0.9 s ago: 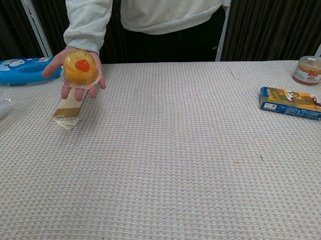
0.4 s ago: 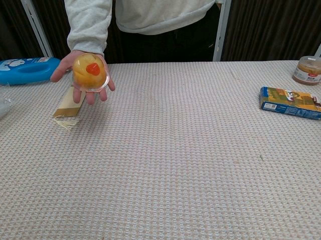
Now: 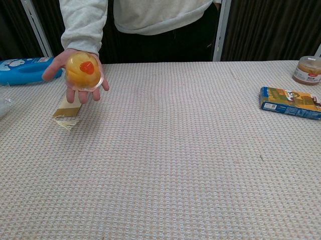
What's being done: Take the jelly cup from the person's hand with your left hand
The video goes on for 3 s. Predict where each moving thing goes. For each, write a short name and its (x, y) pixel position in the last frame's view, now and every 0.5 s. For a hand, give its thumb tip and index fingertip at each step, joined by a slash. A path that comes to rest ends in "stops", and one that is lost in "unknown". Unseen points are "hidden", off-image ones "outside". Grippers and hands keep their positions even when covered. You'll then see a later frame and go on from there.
orange fruit jelly cup: (84, 71) (81, 71) (79, 73) (76, 74) (82, 58) (64, 51) (37, 114)
human hand: (45, 78)/(70, 101) (42, 78)/(67, 101) (43, 78)/(65, 103) (38, 82)/(61, 105) (39, 83)/(63, 104) (39, 81)/(62, 101) (39, 79)/(61, 98)
five-fingered robot hand: outside (13, 80)/(37, 23) (62, 86)/(83, 40) (64, 86)/(78, 53) (72, 71)/(82, 40) (51, 67)/(65, 29) (20, 126)/(41, 92)

